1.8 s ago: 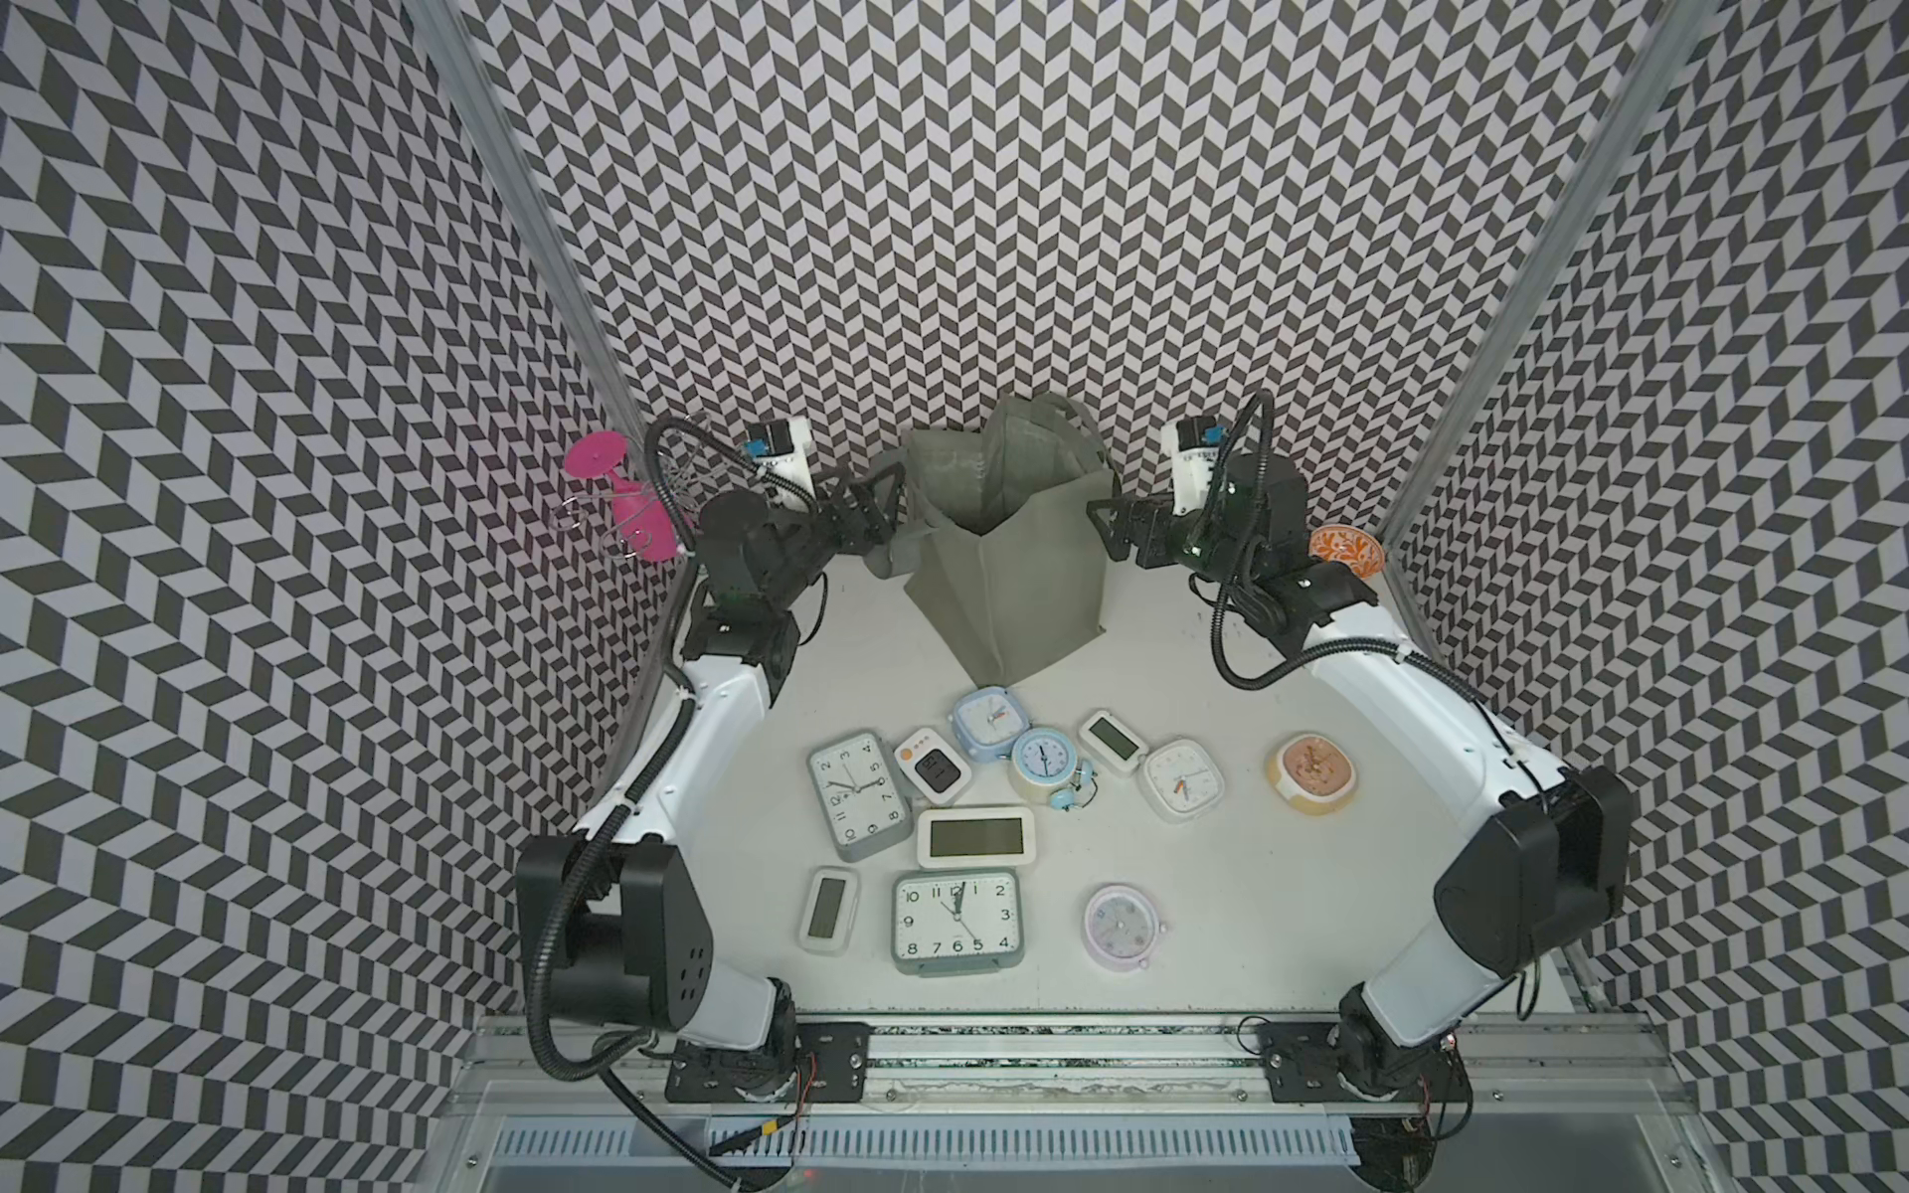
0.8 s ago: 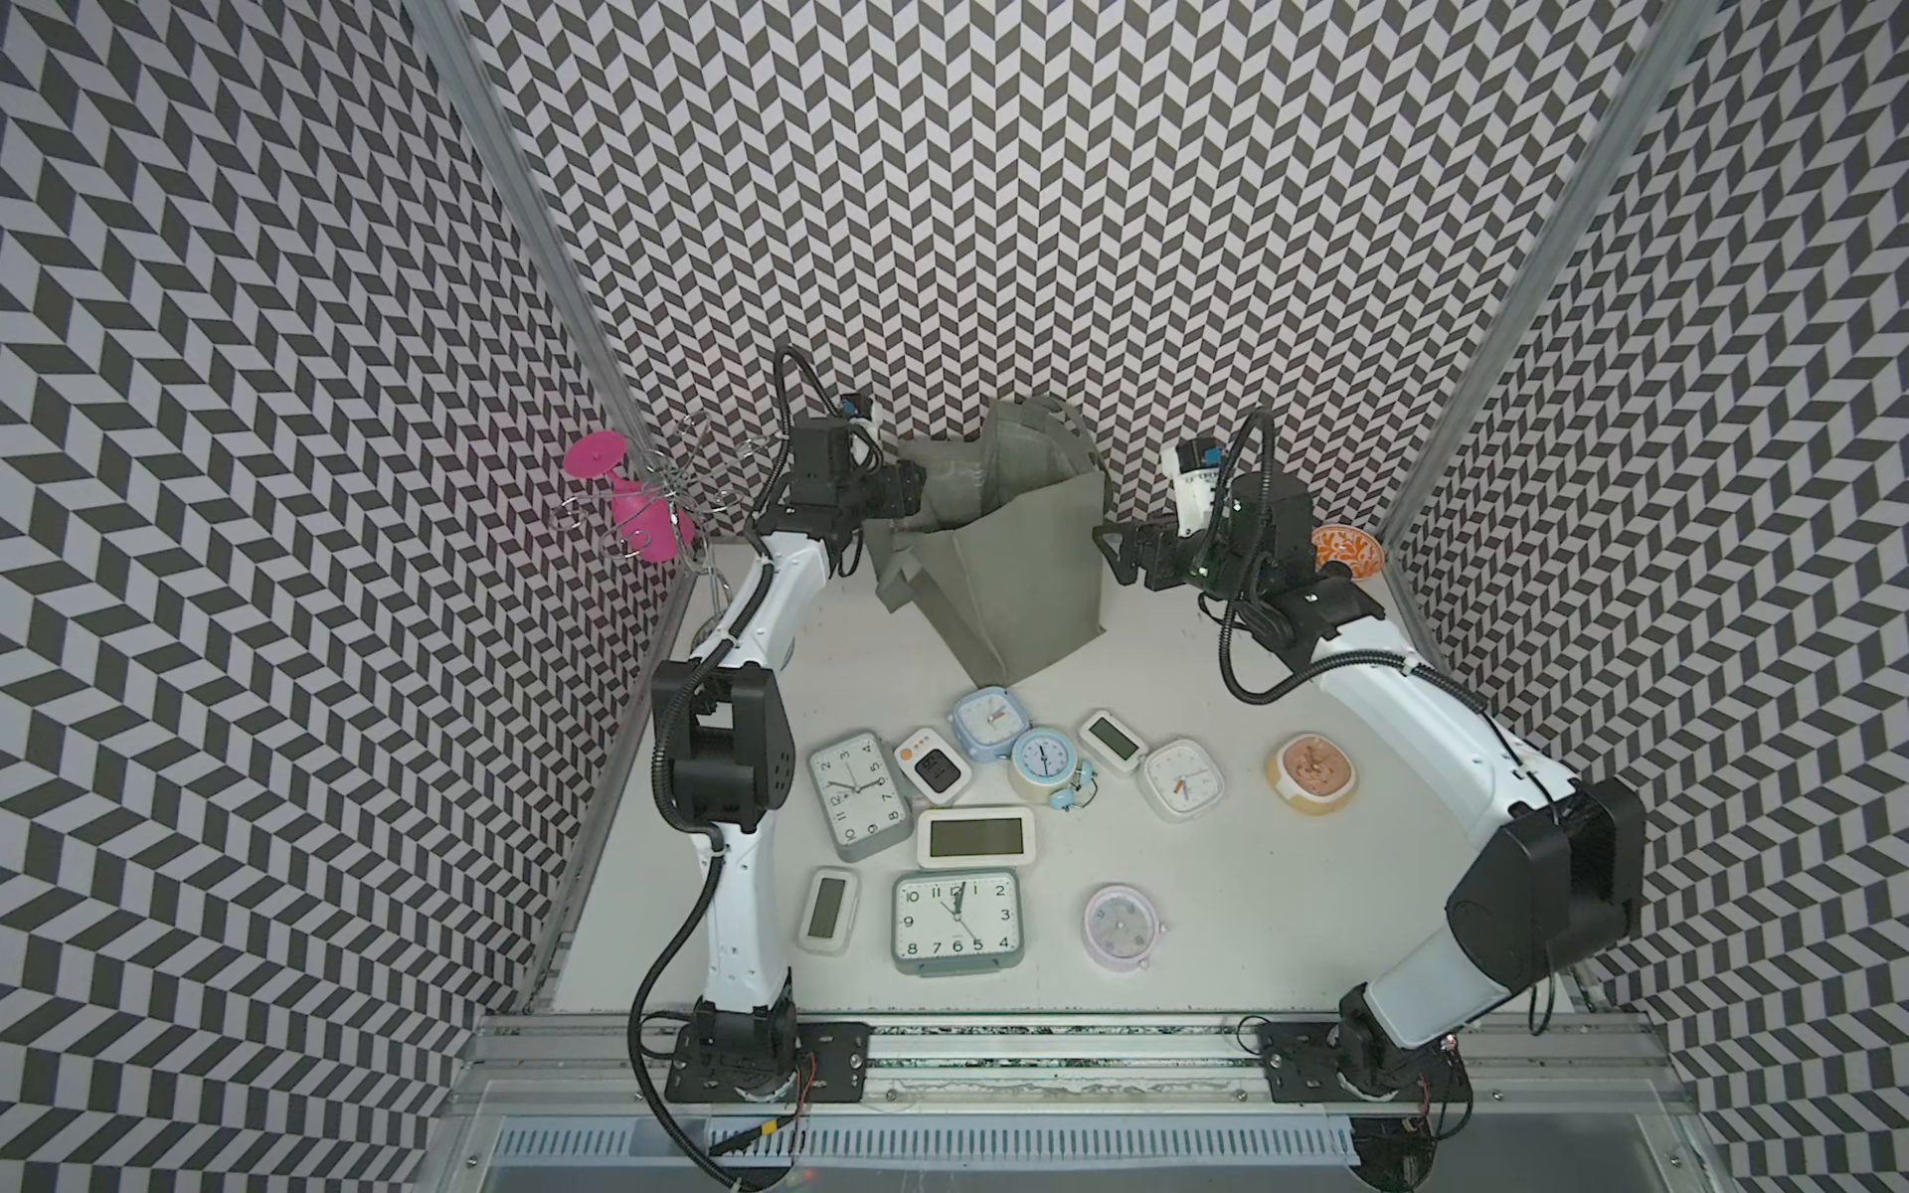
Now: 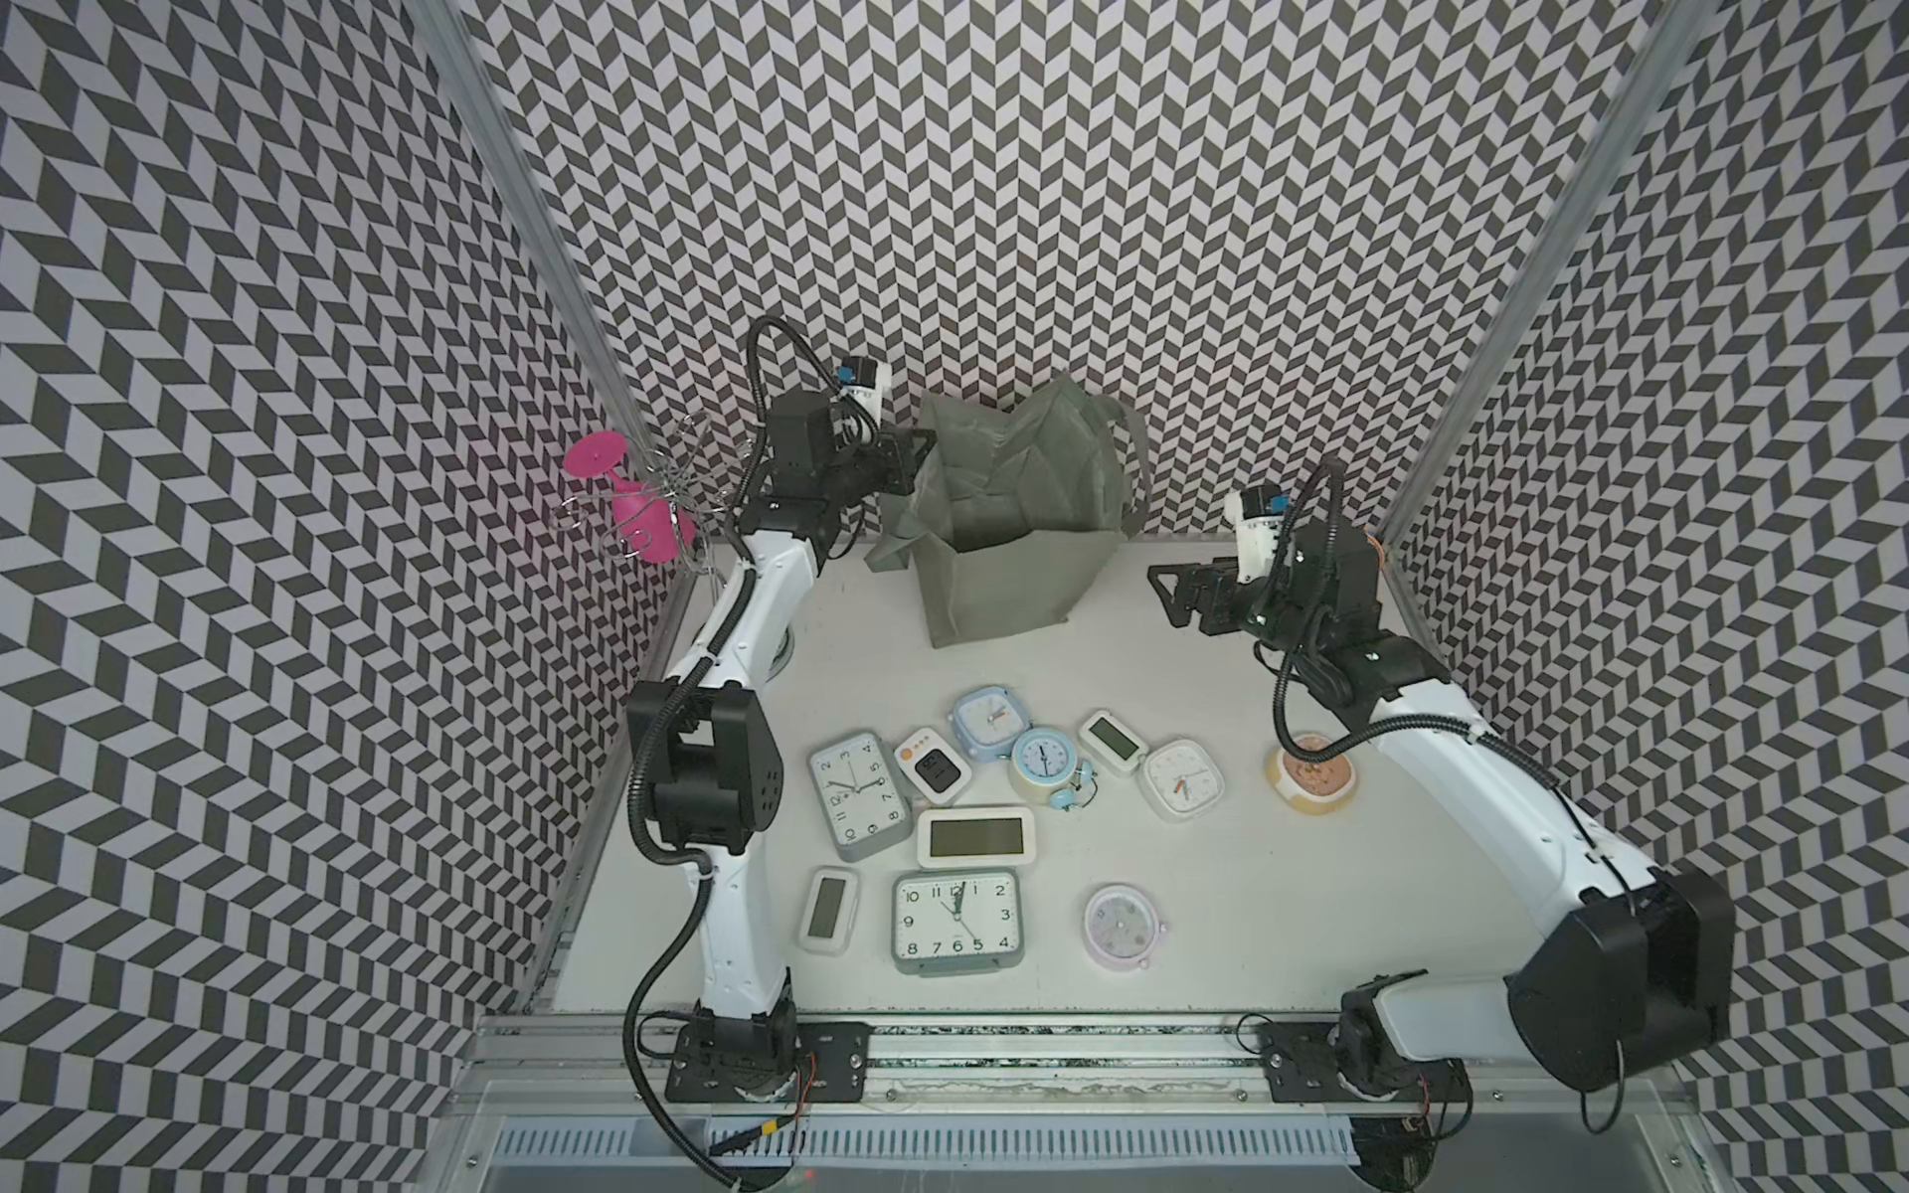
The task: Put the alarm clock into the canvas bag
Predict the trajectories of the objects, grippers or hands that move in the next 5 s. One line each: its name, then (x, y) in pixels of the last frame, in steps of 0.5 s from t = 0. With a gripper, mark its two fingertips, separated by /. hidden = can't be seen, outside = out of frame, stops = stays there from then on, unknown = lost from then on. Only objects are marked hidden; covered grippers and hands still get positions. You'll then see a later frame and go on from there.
olive green canvas bag: (1017, 507) (990, 543) (996, 540) (993, 537) (996, 539) (994, 541) (991, 543) (994, 543) (1006, 546) (1019, 541) (1023, 540)
white square analog clock: (1181, 778) (1181, 778) (1181, 778) (1181, 778) (1181, 778) (1181, 778) (1181, 778) (1161, 735) (1087, 581) (1007, 561) (978, 566)
robot's left gripper: (929, 433)/(930, 433) (927, 432)/(928, 433) (929, 447)/(930, 447) (927, 457)/(928, 457) (927, 459)/(929, 459) (927, 458)/(928, 458) (922, 458)/(923, 459) (924, 459)/(926, 460) (956, 467)/(957, 468) (971, 465)/(972, 465) (973, 458)/(974, 459)
robot's right gripper: (1149, 572)/(1208, 564) (1169, 702)/(1238, 698) (1162, 773)/(1233, 769) (1158, 780)/(1228, 772) (1159, 759)/(1225, 728) (1148, 782)/(1208, 746) (1149, 797)/(1204, 763) (1151, 764)/(1208, 732) (1069, 586)/(1125, 549) (982, 584)/(1042, 553) (966, 577)/(1018, 535)

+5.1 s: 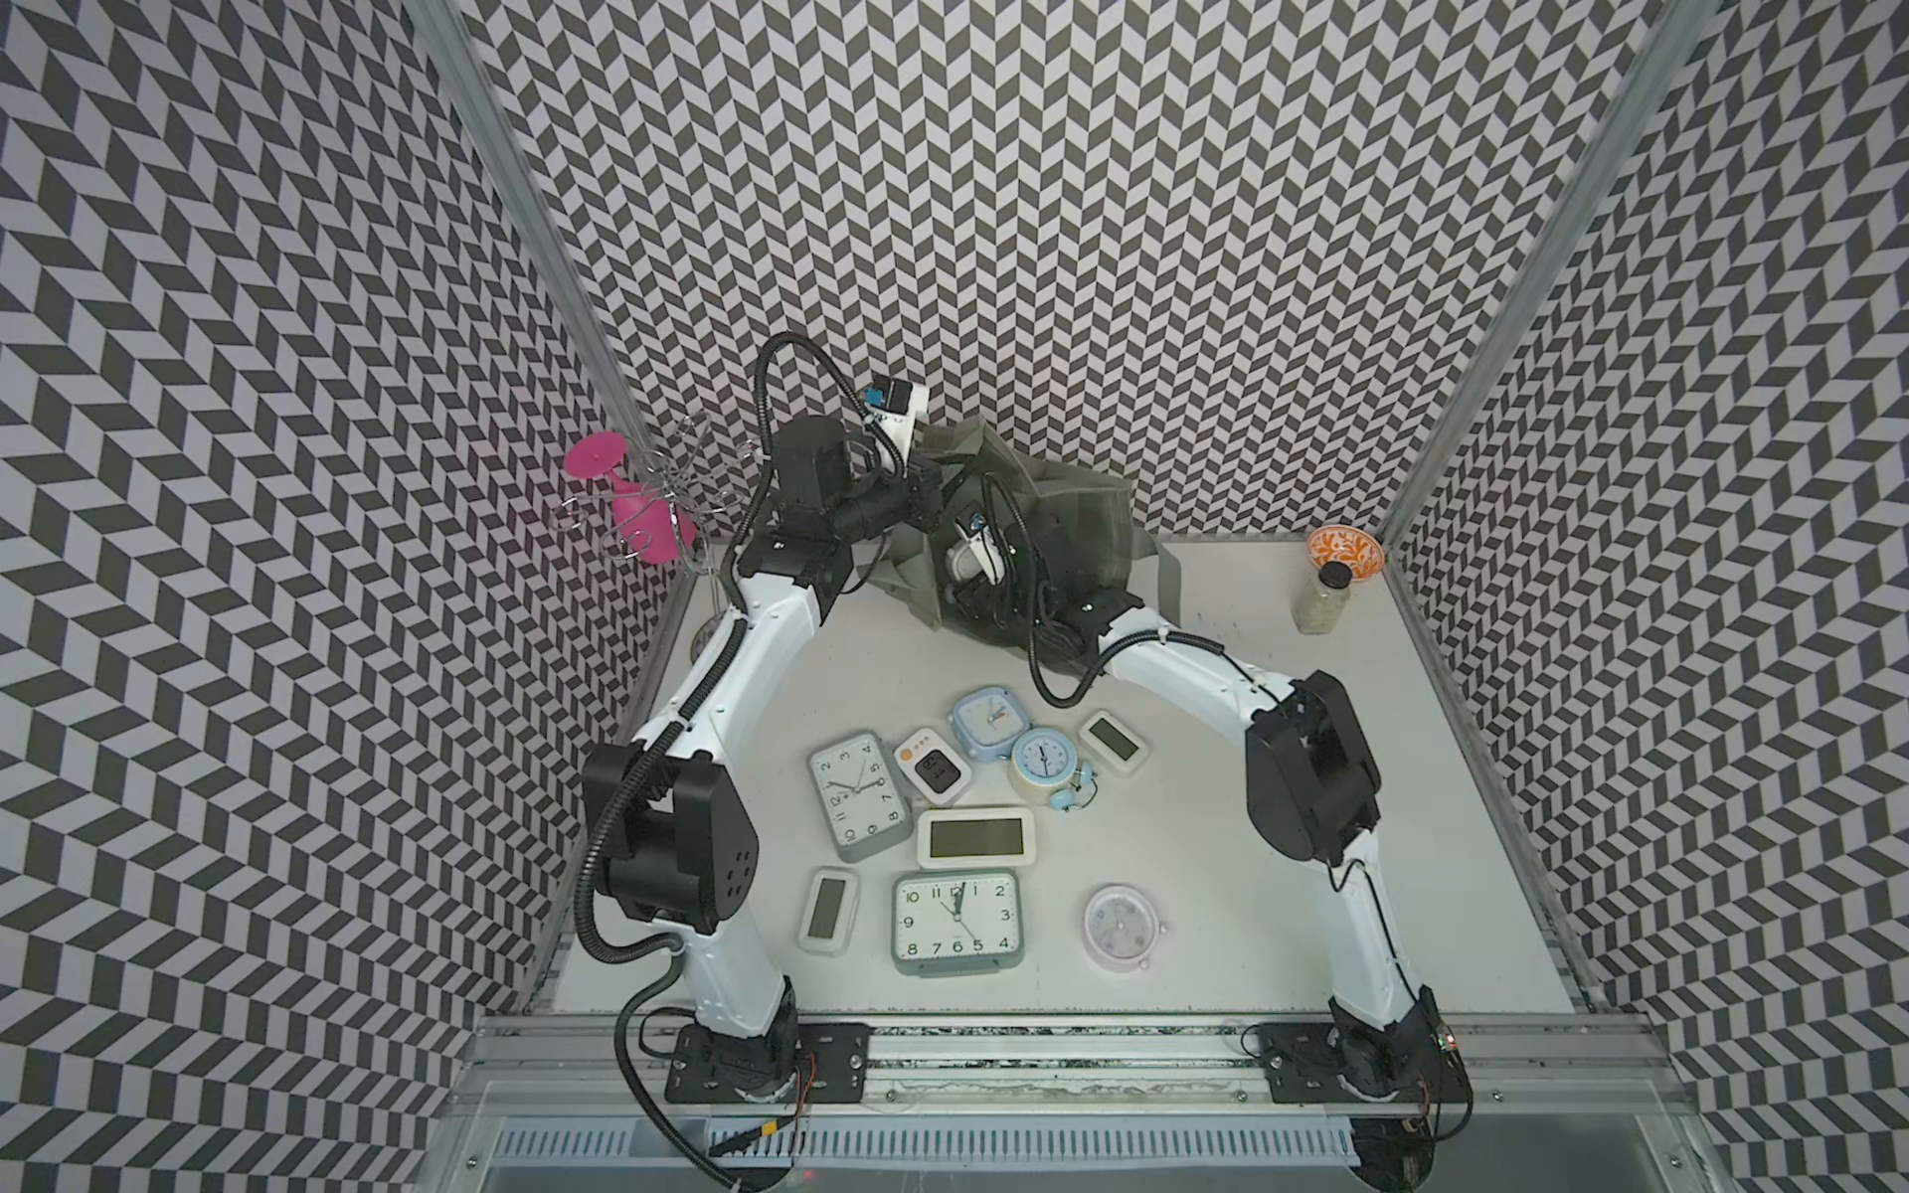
white square analog clock: (975, 567) hidden hidden (996, 599) stops
small white digital clock: (1113, 740) (1113, 740) (1113, 740) (1113, 740) (1113, 740) (1114, 739) (1136, 726) (1172, 652) (1106, 559) (1022, 555) (961, 555)
robot's left gripper: (973, 458)/(974, 458) (973, 458)/(975, 458) (953, 453)/(954, 454) (944, 460)/(945, 460) stops
robot's right gripper: (964, 578)/(1014, 536) (968, 577)/(1020, 533) (1049, 604)/(1115, 555) (1130, 724)/(1191, 690) (1110, 751)/(1152, 721) (1105, 760)/(1133, 738) (1130, 756)/(1160, 734) (1164, 680)/(1199, 656) (1081, 570)/(1114, 543) (998, 560)/(1026, 530) (967, 578)/(990, 546)

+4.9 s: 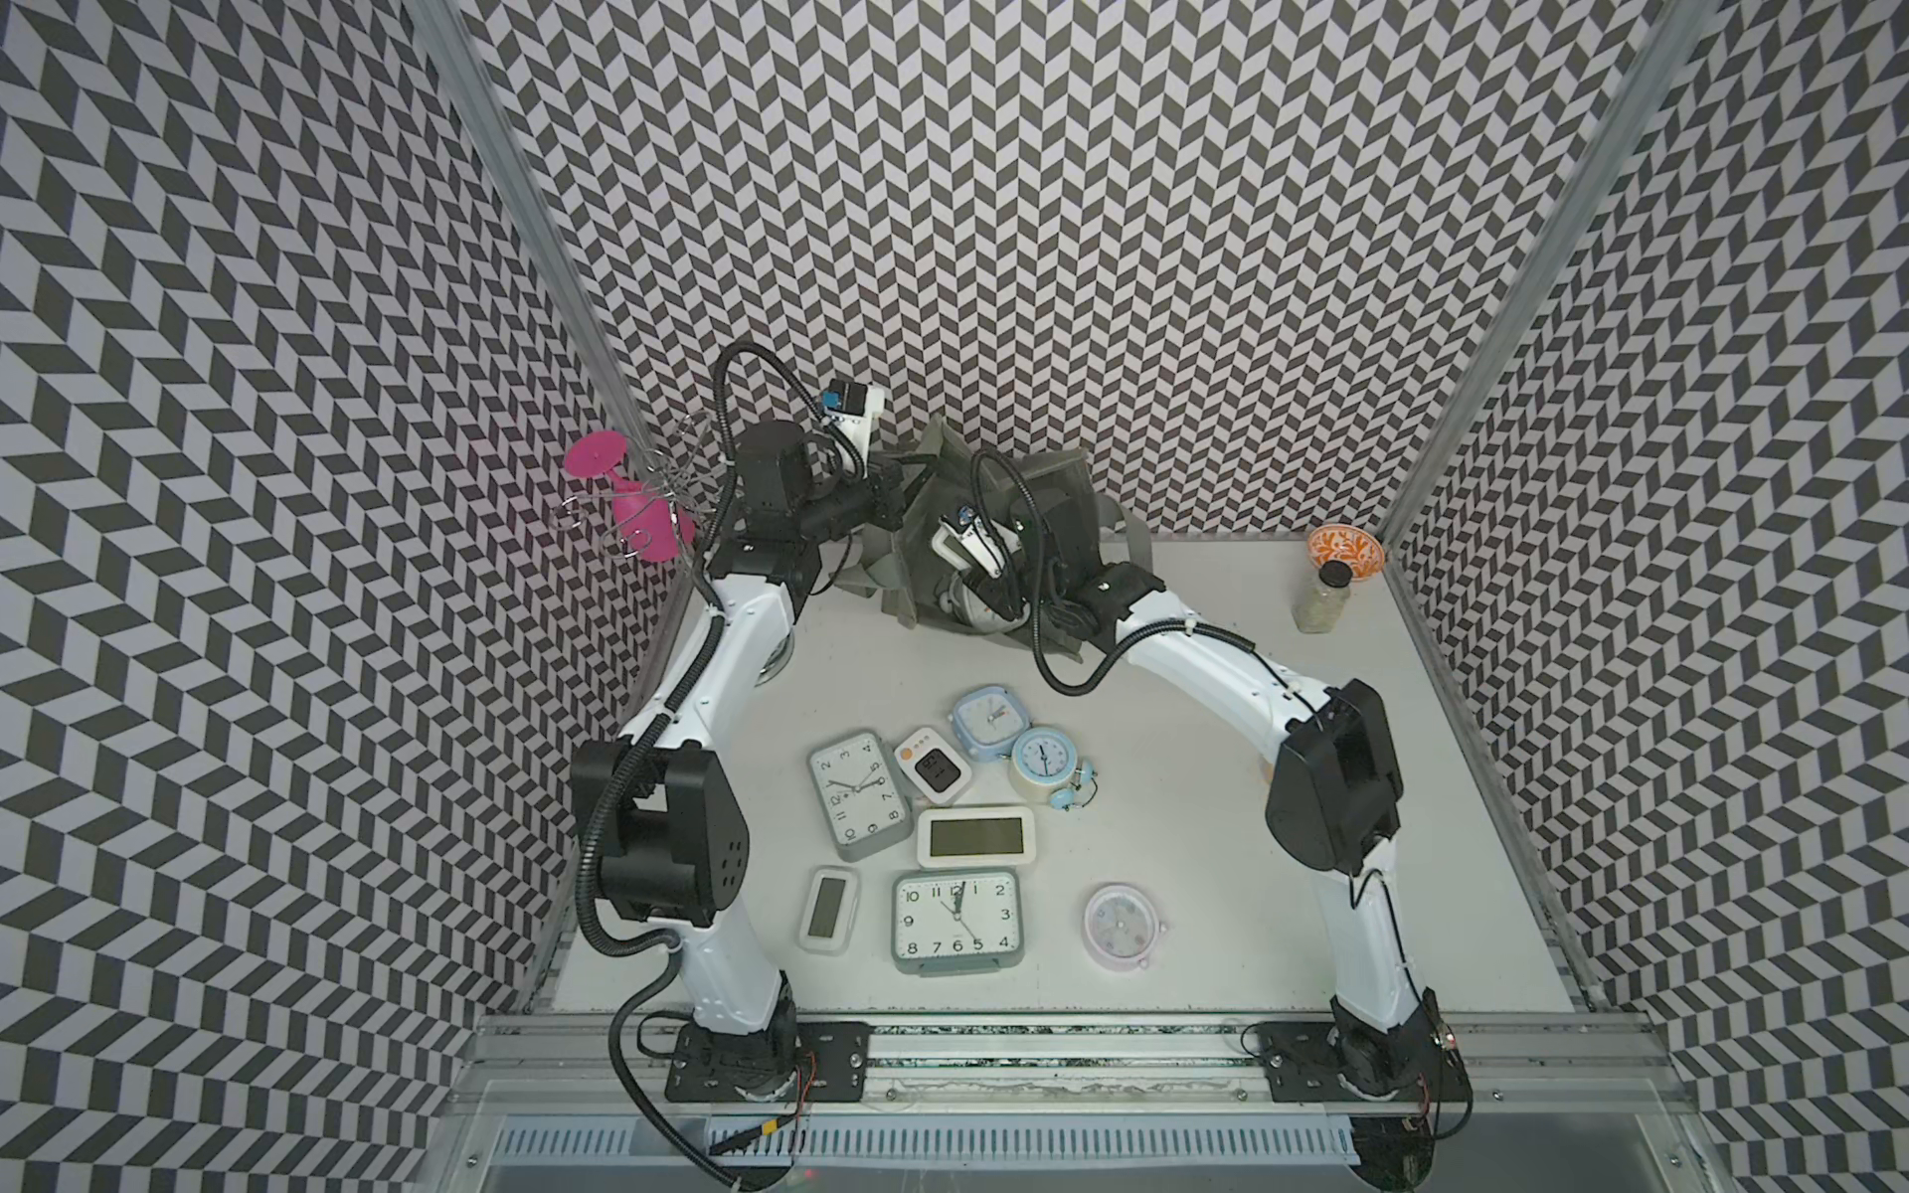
small white digital clock: (960, 552) (963, 565) (953, 584) (955, 601) stops
round blue-faced alarm clock: (1047, 764) (1047, 764) (1047, 764) (1047, 764) (1047, 764) (1047, 764) (1048, 764) (1059, 764) (1069, 764) (1096, 735) (1105, 663)
robot's left gripper: (934, 460)/(935, 460) (935, 463)/(936, 463) (935, 465)/(936, 465) (935, 467)/(937, 467) (919, 476)/(920, 476) (904, 473)/(905, 473) (897, 475)/(898, 476) (898, 475)/(899, 475) (898, 475)/(900, 475) (905, 475)/(907, 475) (924, 479)/(925, 479)
robot's right gripper: (968, 569)/(992, 537) (970, 567)/(993, 536) (986, 608)/(1032, 554) (1069, 673)/(1131, 625) (1092, 767)/(1150, 722) (1050, 802)/(1100, 756) (1018, 791)/(1068, 745) (1014, 788)/(1059, 747) (1032, 799)/(1074, 760) (1072, 769)/(1120, 726) (1090, 690)/(1144, 639)

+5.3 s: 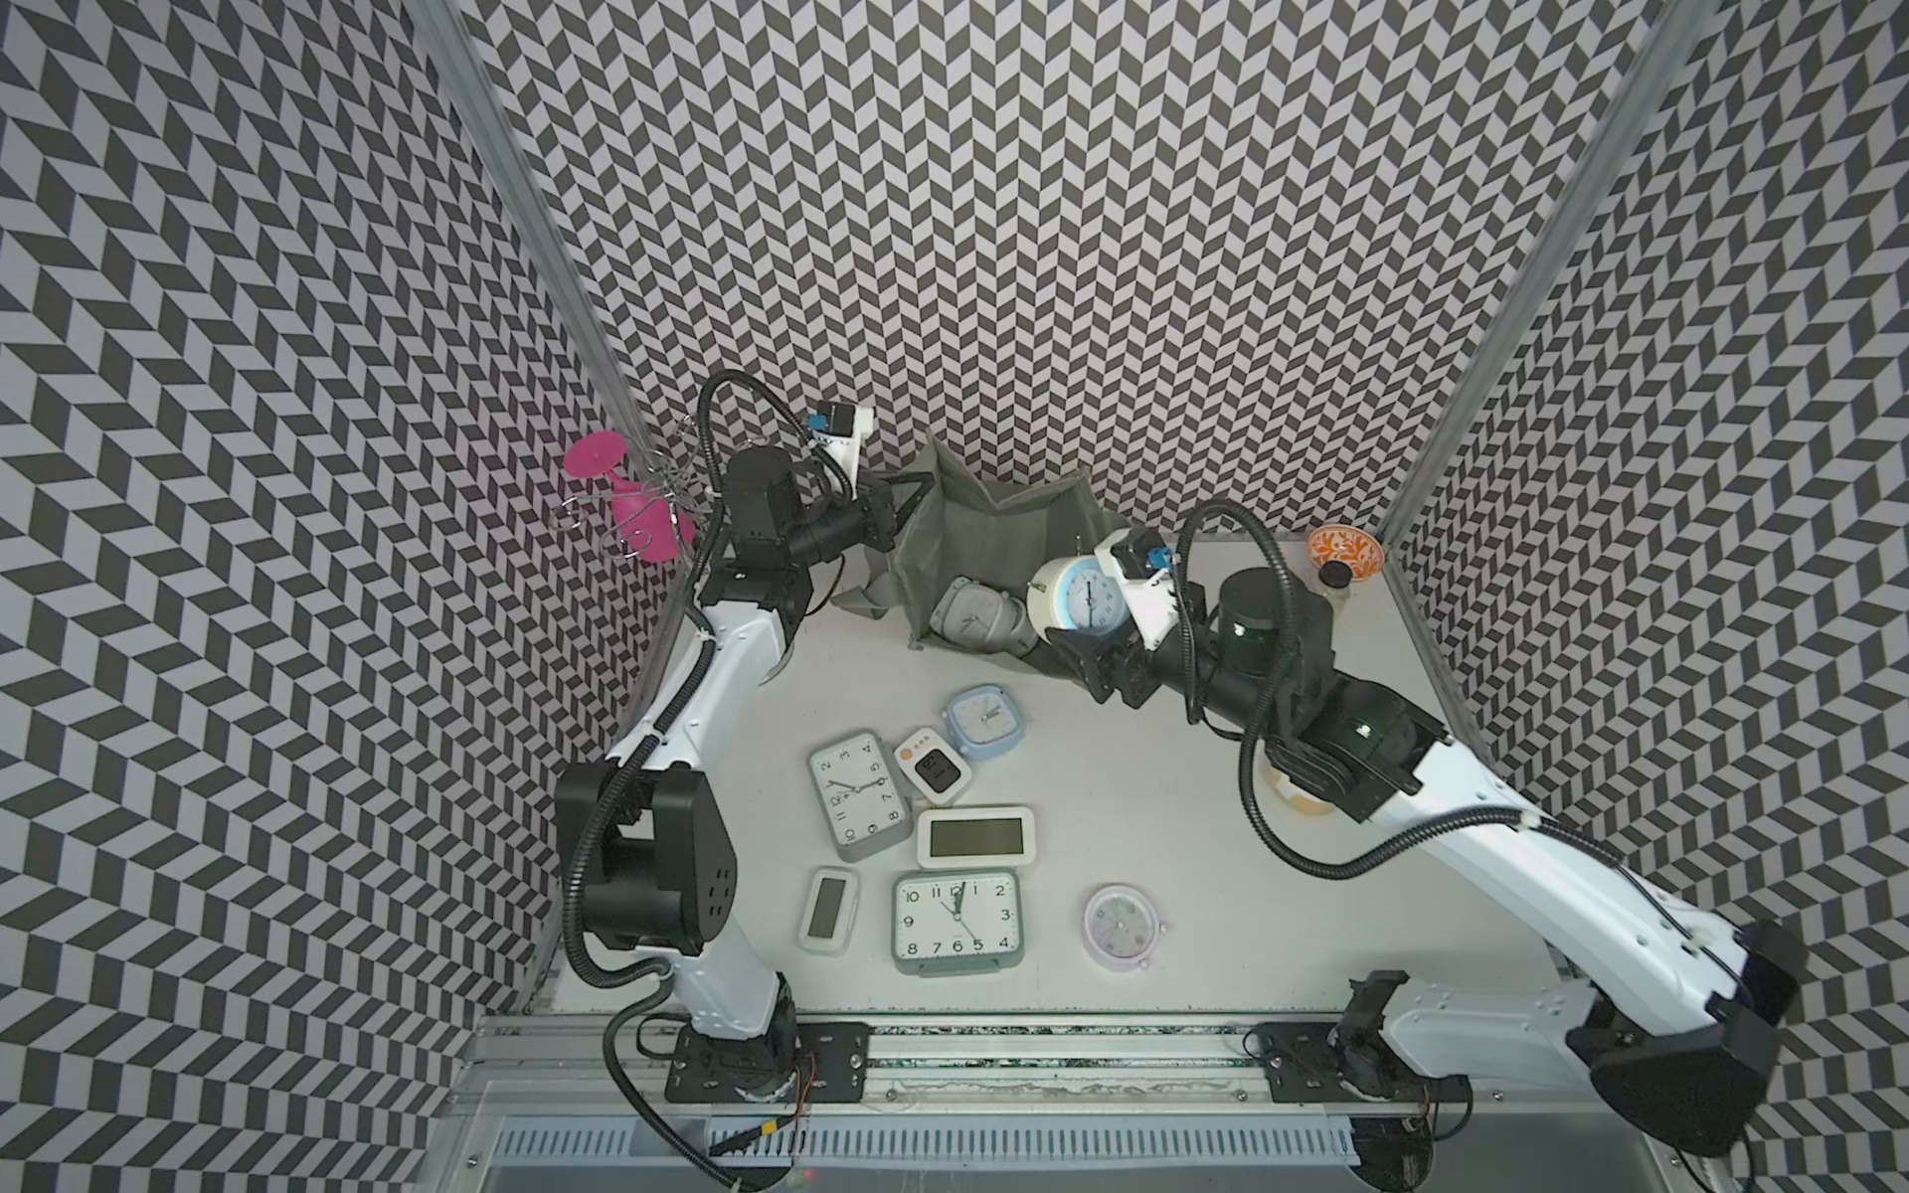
round blue-faced alarm clock: (1080, 602) (1002, 558) (998, 582) (994, 607) (978, 580) (972, 582) (974, 570) (985, 573) stops
robot's right gripper: (1051, 629)/(1108, 577) (975, 581)/(1030, 534) (954, 584)/(1006, 537) (979, 631)/(1027, 585) (961, 588)/(1009, 541) (968, 600)/(1007, 555) (961, 600)/(1009, 550) (968, 609)/(1023, 552) (1054, 677)/(1115, 616) (1080, 817)/(1132, 756) (1094, 922)/(1154, 864)

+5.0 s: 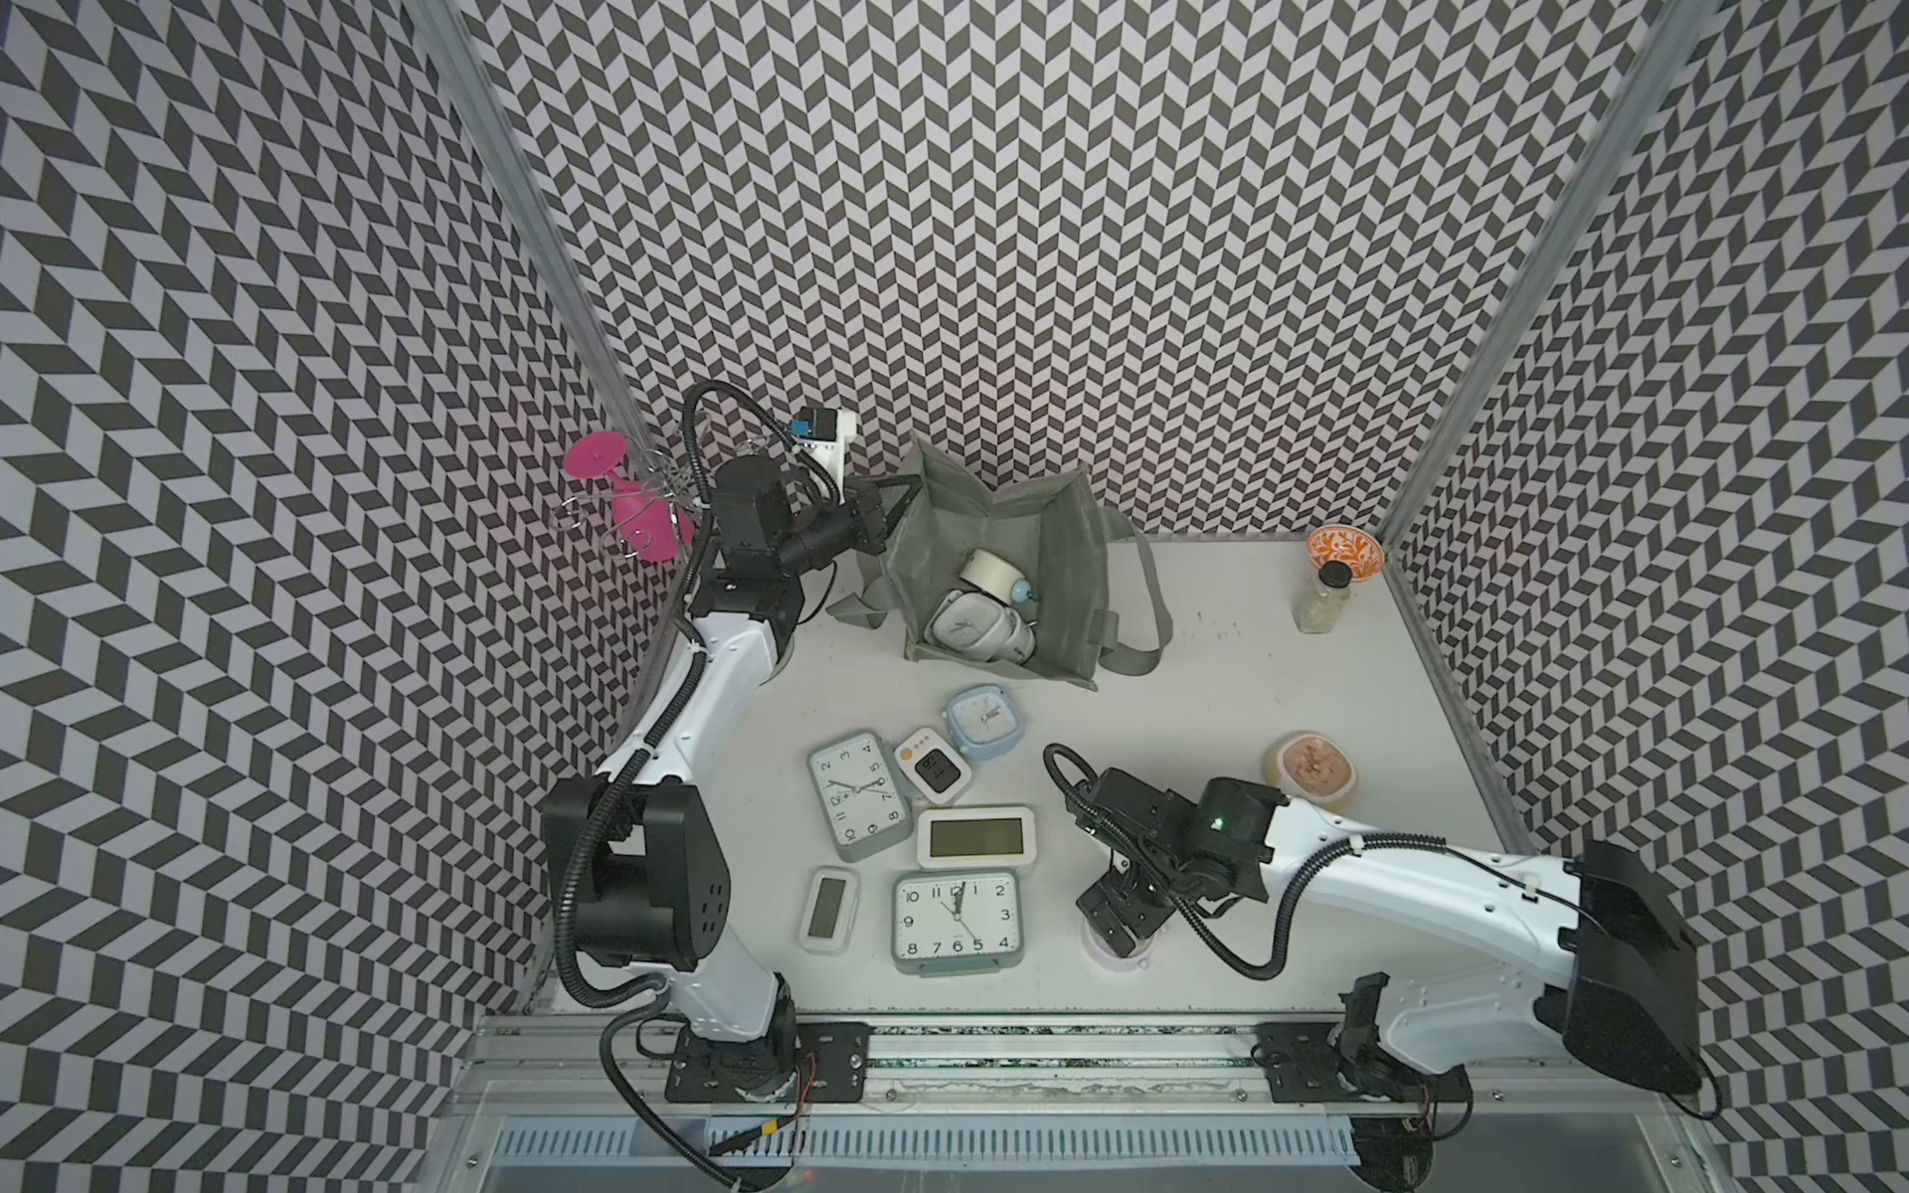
round lavender alarm clock: (1122, 925) (1122, 925) (1122, 925) (1107, 876) (1071, 756) (1036, 636) (1002, 570) (978, 582) hidden hidden (1020, 594)
robot's right gripper: (1096, 924)/(1155, 866) (1095, 939)/(1154, 884) (1090, 952)/(1147, 896) (1095, 945)/(1144, 899) (1057, 804)/(1116, 761) (1042, 624)/(1110, 589) (972, 585)/(1026, 540) (969, 592)/(1011, 547) (968, 597)/(1016, 548) (954, 606)/(1006, 550) (997, 630)/(1062, 572)

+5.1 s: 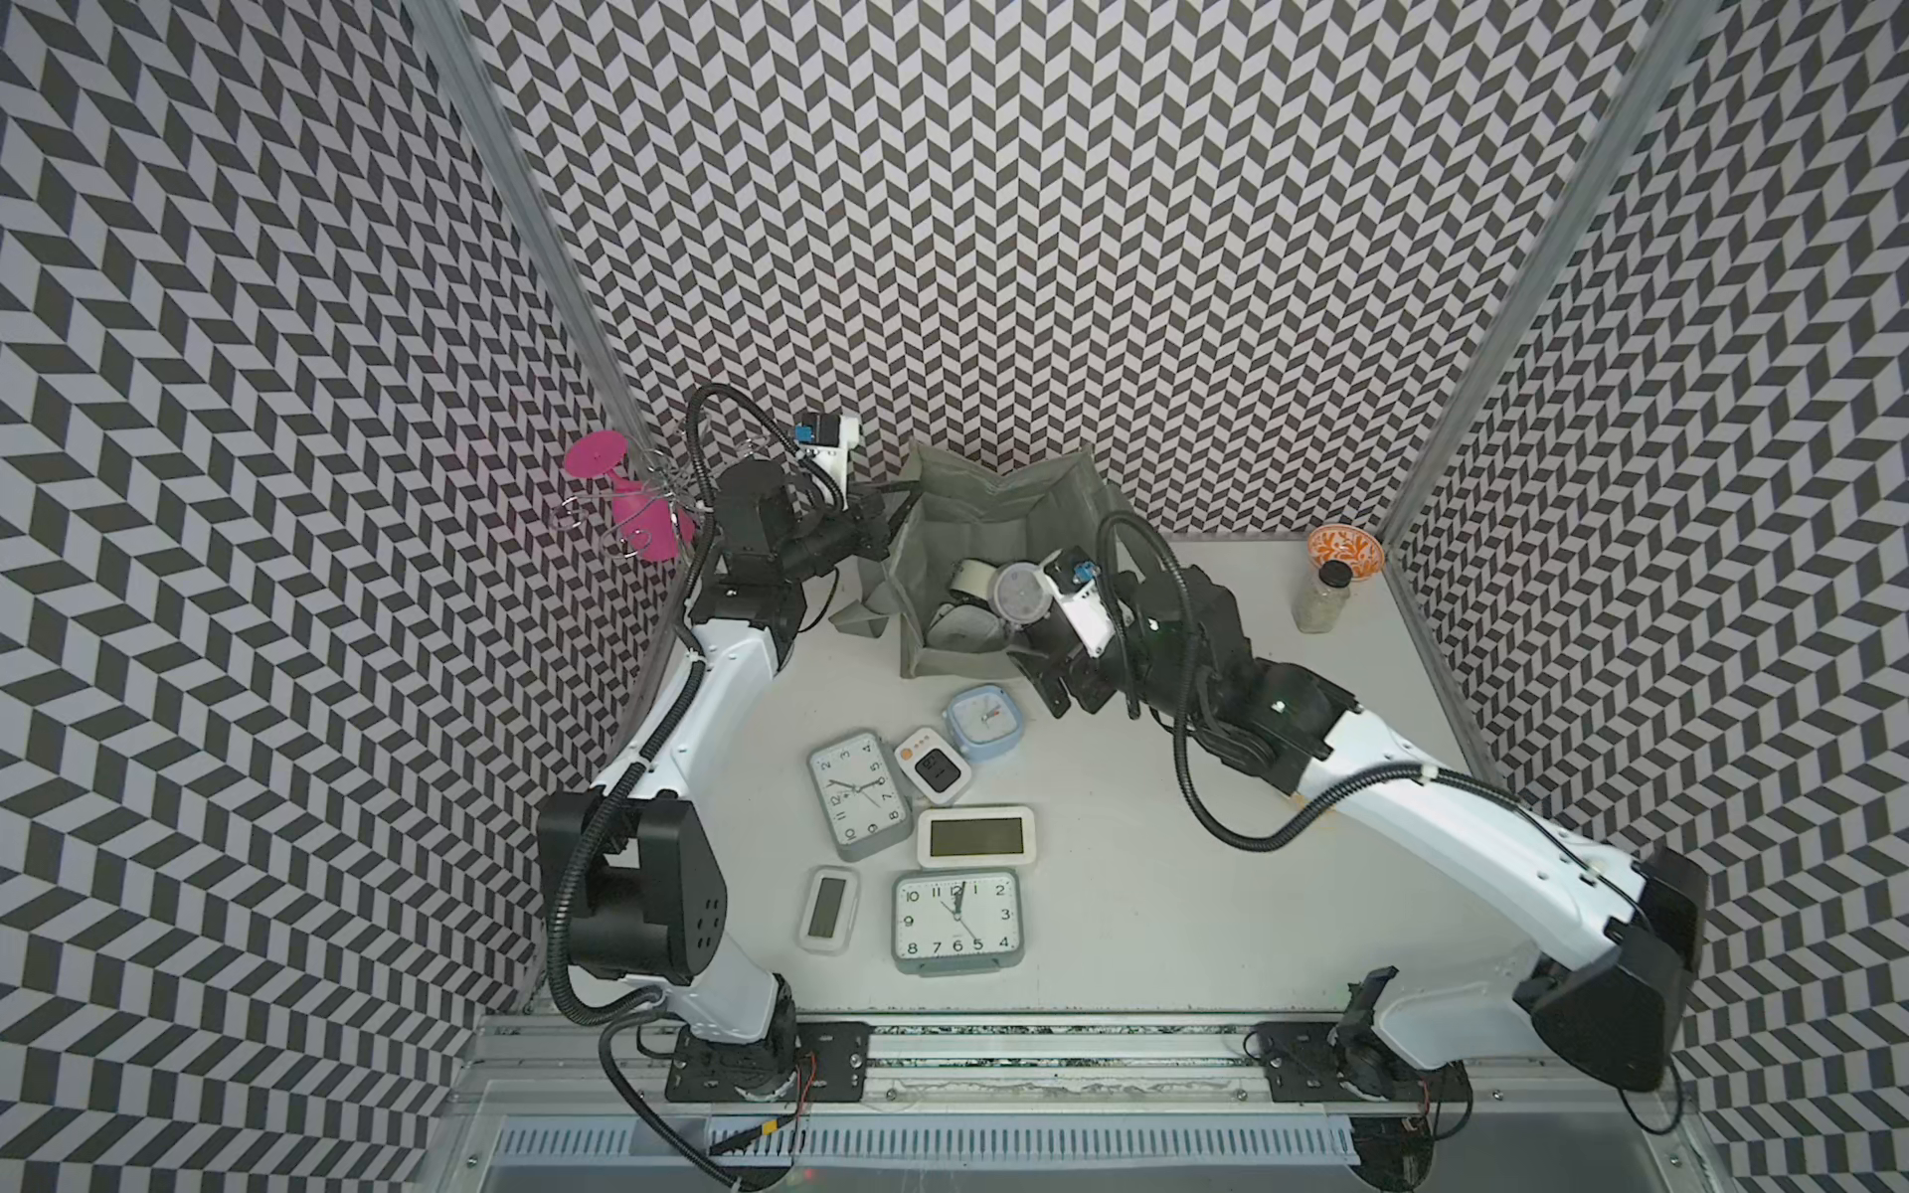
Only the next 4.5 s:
wide white digital clock: (975, 838) (975, 838) (975, 838) (975, 838) (975, 838) (981, 827) (1025, 743) (1021, 654) (982, 566) (966, 542)
robot's left gripper: (916, 485)/(918, 486) (879, 482)/(880, 482) (868, 482)/(869, 482) (869, 482)/(871, 482) (870, 483)/(871, 483) (871, 483)/(872, 483) (876, 483)/(877, 483) (892, 485)/(893, 485) (910, 489)/(911, 489) (912, 484)/(913, 484)
robot's right gripper: (1011, 654)/(1075, 592) (1027, 775)/(1064, 717) (1034, 862)/(1042, 791) (1030, 883)/(1028, 809) (1003, 874)/(1000, 807) (1001, 859)/(1001, 801) (1035, 805)/(1053, 738) (1051, 640)/(1094, 580) (988, 573)/(1027, 519) (979, 573)/(1013, 522)

